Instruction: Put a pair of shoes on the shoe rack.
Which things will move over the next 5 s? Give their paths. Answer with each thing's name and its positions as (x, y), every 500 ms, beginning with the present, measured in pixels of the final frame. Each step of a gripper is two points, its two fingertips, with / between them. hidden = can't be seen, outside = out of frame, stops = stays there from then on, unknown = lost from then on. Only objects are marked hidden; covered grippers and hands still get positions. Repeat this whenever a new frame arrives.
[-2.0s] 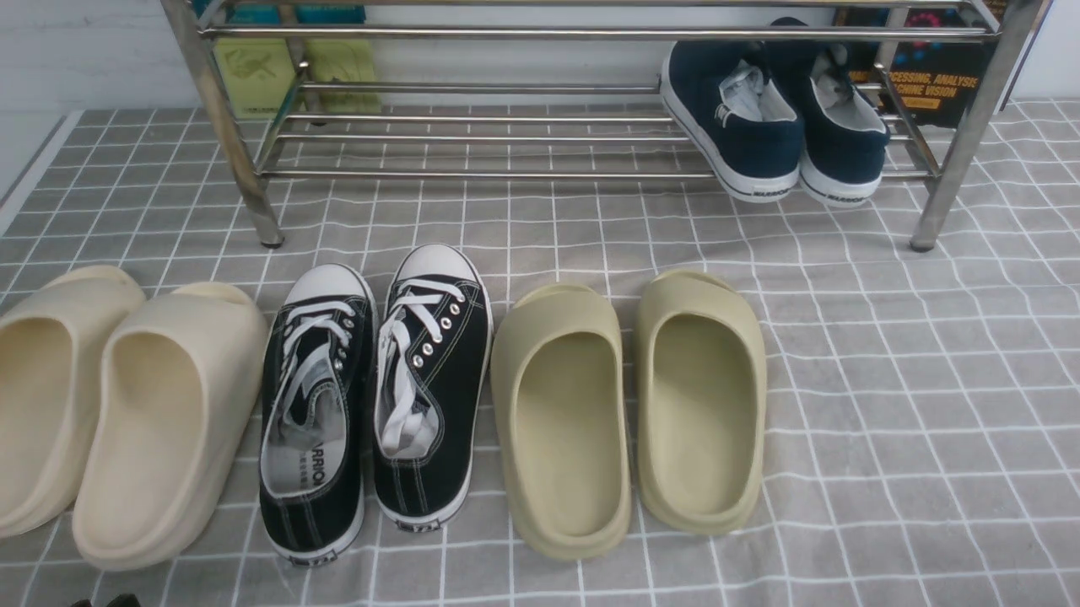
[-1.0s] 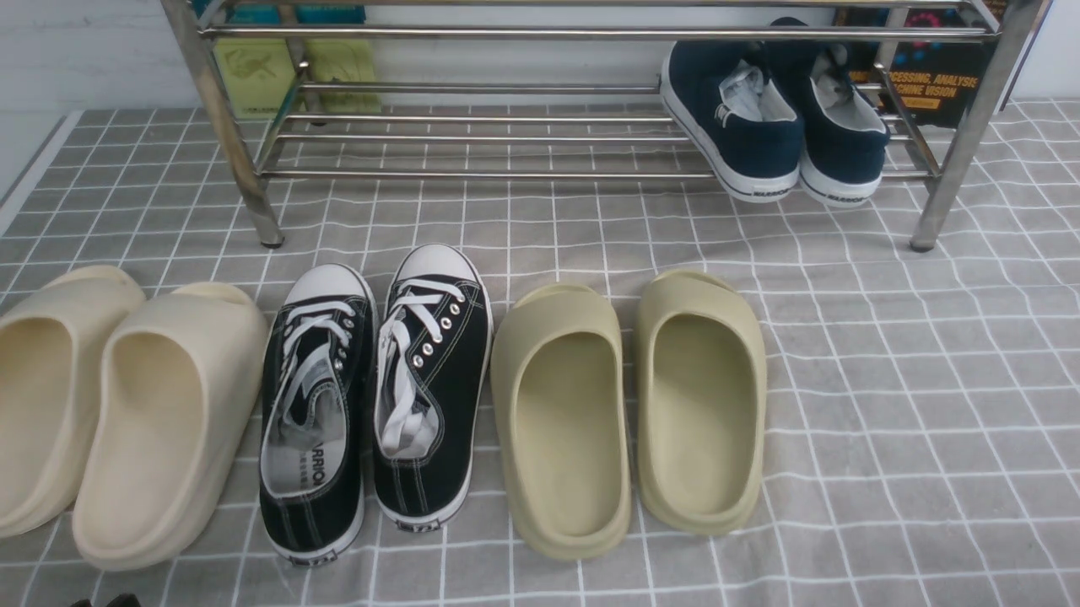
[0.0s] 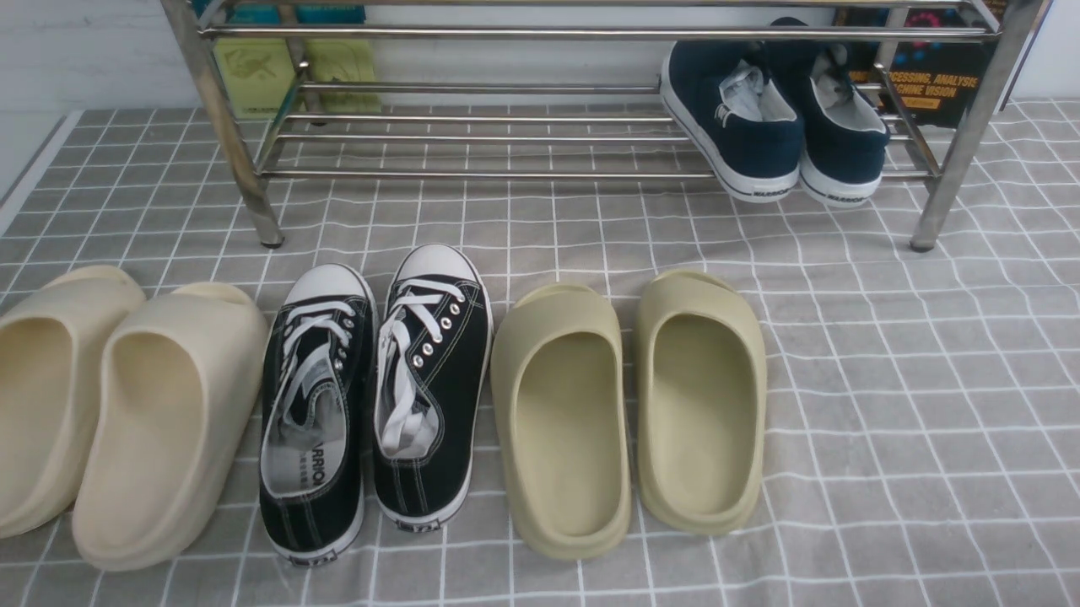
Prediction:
black canvas sneaker with white laces: (317, 413) (317, 413) (317, 413) (317, 413) (319, 413) (326, 337) (342, 193) (379, 123) stops
robot's left gripper: outside outside (64, 287)/(65, 287) (264, 382)/(292, 365) (277, 451)/(316, 434) (292, 361)/(292, 361) (320, 211)/(320, 211) (356, 128)/(359, 127) (310, 110)/(364, 93) (360, 279)/(420, 263) (413, 371)/(442, 366)

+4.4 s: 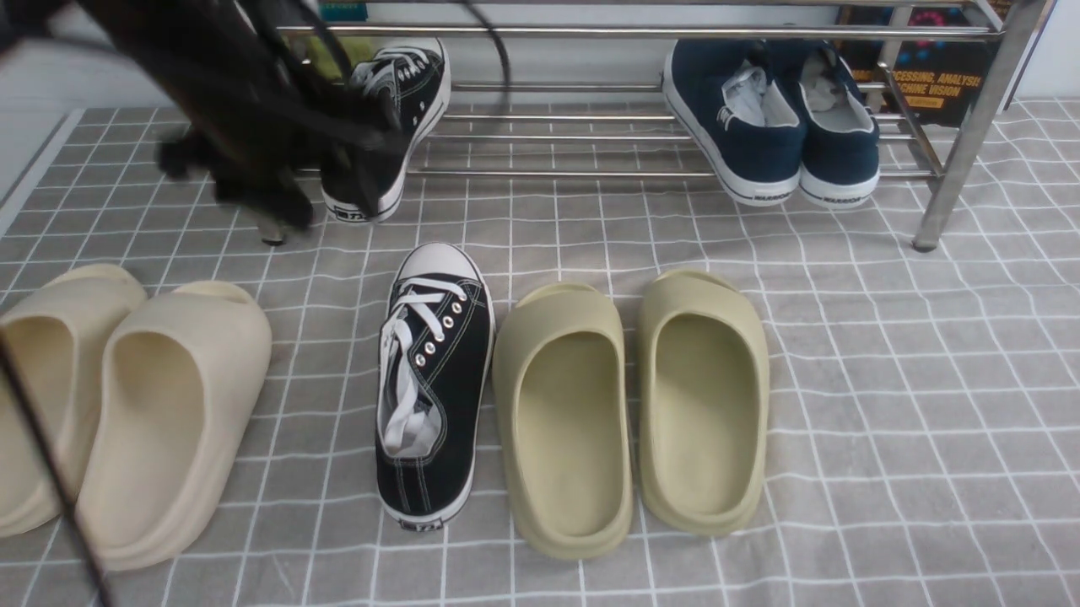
black canvas sneaker with white laces: (432, 388) (432, 388) (417, 334) (478, 209) (486, 180) (489, 150) (486, 131) stops
robot's left gripper: (341, 216)/(401, 200) (406, 361)/(447, 352) (416, 297)/(427, 295) (480, 169)/(489, 167) (486, 162)/(495, 160) (492, 123)/(501, 122) (484, 109)/(492, 109) (465, 68)/(513, 61) outside (308, 9)/(308, 9) (136, 263)/(137, 263)

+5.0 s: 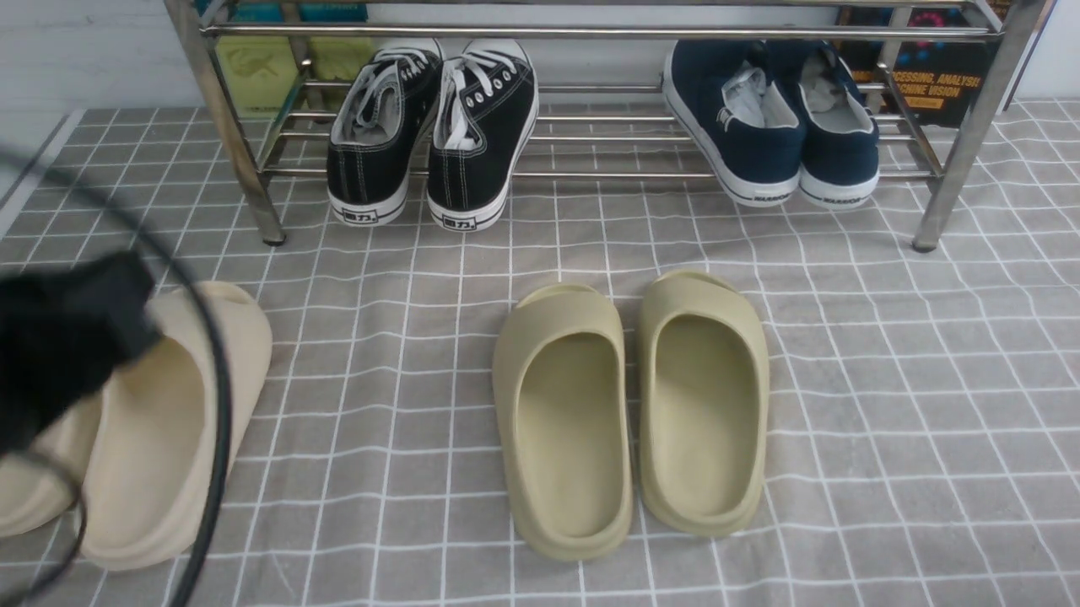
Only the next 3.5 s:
robot's left gripper: (136, 263)/(137, 263) (112, 460)/(112, 460) (118, 538)/(118, 538) outside stops

